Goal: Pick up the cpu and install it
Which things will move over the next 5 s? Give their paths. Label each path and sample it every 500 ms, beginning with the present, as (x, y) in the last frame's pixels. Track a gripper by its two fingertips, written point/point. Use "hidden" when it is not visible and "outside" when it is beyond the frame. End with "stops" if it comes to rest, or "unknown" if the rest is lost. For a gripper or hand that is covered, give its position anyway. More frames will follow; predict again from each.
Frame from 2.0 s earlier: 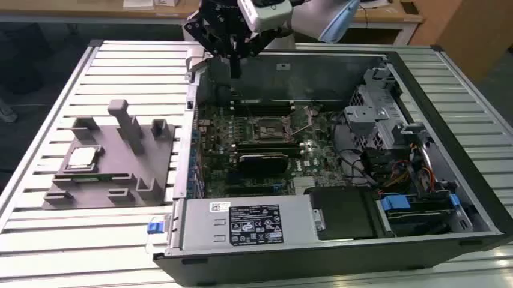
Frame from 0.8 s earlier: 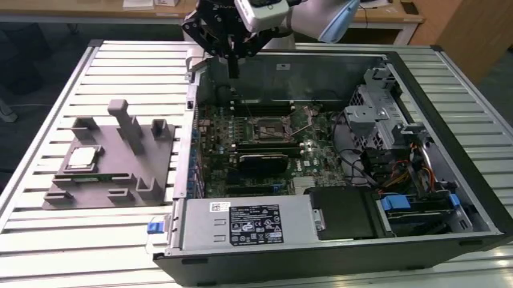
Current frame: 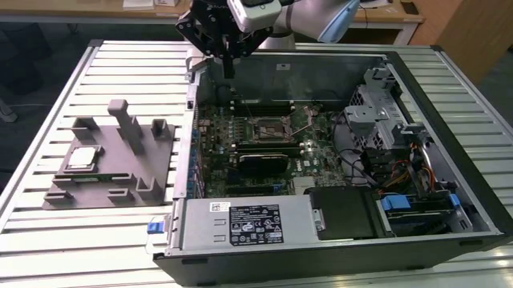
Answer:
gripper: (230, 75)/(230, 75) (226, 75)/(226, 75) (222, 75)/(222, 75) (219, 75)/(219, 75) (215, 75)/(215, 75) (211, 75)/(210, 75) (206, 75)/(205, 75) (201, 75)/(200, 75) (196, 75)/(196, 75) (192, 75)/(191, 75) (186, 75)/(186, 75)

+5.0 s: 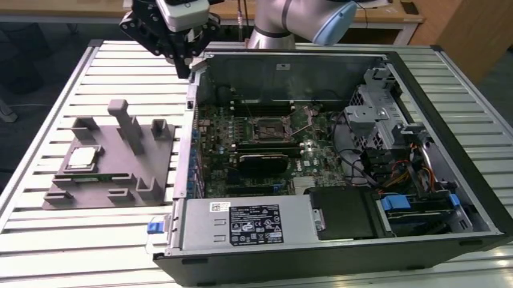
gripper: (186, 75)/(186, 75) (180, 75)/(180, 75) (175, 75)/(174, 75) (170, 75)/(170, 75) (165, 75)/(165, 75) (158, 75)/(157, 75) (150, 75)/(150, 75) (144, 75)/(143, 75) (137, 75)/(137, 75) (131, 75)/(131, 75) (124, 75)/(123, 75)

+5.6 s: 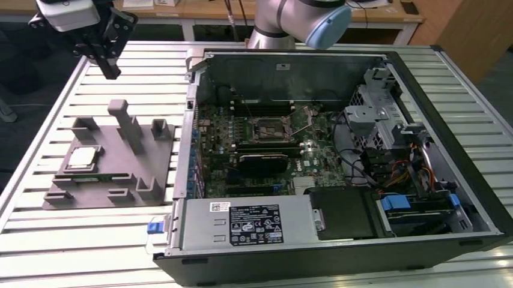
gripper: (116, 76)/(115, 76) (107, 76)/(107, 76) (101, 77)/(101, 77) (98, 79)/(98, 79) (95, 82)/(94, 82) (92, 84)/(91, 84) (89, 86)/(88, 86) (86, 88)/(86, 88) (84, 90)/(83, 90) (81, 92)/(80, 92) (78, 94)/(78, 94)

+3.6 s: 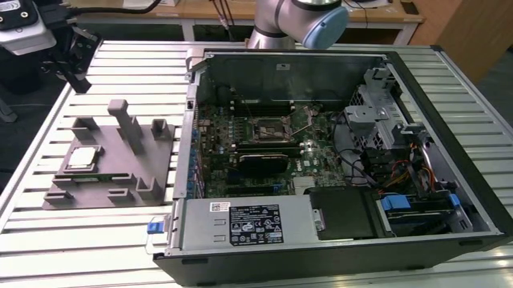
gripper: (86, 89)/(85, 89) (83, 91)/(83, 91) (80, 92)/(80, 92) (78, 94)/(77, 94) (76, 98)/(76, 98) (75, 101)/(75, 101) (75, 104)/(75, 104) (76, 107)/(75, 107) (77, 109)/(77, 109) stops

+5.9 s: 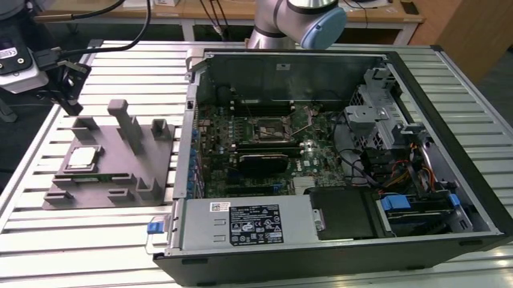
gripper: (78, 112)/(78, 112) (75, 112)/(75, 112) (74, 113)/(74, 113) (75, 115)/(74, 115) (75, 118)/(74, 118) (74, 120)/(74, 120) (73, 122)/(72, 122) (72, 124)/(72, 124) (73, 126)/(72, 126) stops

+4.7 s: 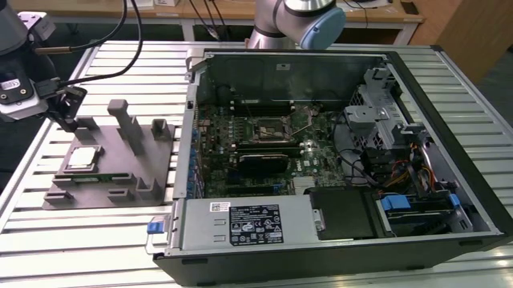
gripper: (74, 128)/(74, 128) (75, 130)/(75, 130) (76, 132)/(76, 132) (77, 135)/(77, 135) (77, 139)/(77, 139) (77, 142)/(77, 142) (78, 146)/(77, 146) (79, 149)/(79, 149) (81, 152)/(81, 152) stops

